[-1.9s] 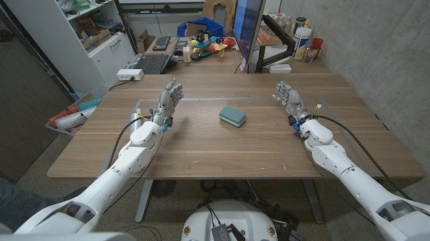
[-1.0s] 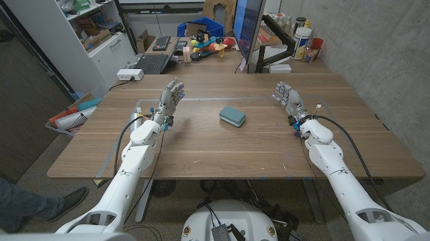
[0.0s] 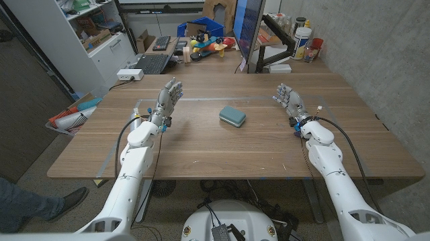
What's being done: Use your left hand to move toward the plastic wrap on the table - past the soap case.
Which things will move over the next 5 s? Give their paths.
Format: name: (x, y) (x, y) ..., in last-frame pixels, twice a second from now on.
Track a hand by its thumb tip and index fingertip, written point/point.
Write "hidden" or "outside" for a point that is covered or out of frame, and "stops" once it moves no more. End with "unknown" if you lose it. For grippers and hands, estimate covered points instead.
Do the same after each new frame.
left robot hand: (175, 78)/(181, 83) (173, 79)/(178, 83) (171, 79)/(176, 83) (169, 79)/(174, 83) (169, 81)/(172, 84) (168, 82)/(170, 86) (168, 84)/(168, 86) (168, 86)/(166, 88) (168, 87)/(165, 89) stops

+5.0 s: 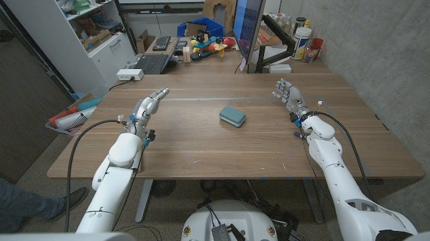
left robot hand: (168, 90)/(162, 90) (168, 92)/(161, 92) (168, 95)/(160, 93) (166, 97)/(157, 95) (164, 99)/(154, 97) (162, 101)/(152, 98) (162, 104)/(149, 100) (160, 108)/(147, 103) (159, 112)/(144, 106) (158, 114)/(141, 108) (157, 117)/(140, 110)
right robot hand: (282, 80)/(277, 82) (281, 80)/(277, 82) (279, 80)/(275, 82) (277, 80)/(273, 82) (275, 80)/(271, 82) (275, 80)/(271, 82) (275, 79)/(271, 82) (273, 79)/(269, 82) (271, 79)/(267, 82) stops

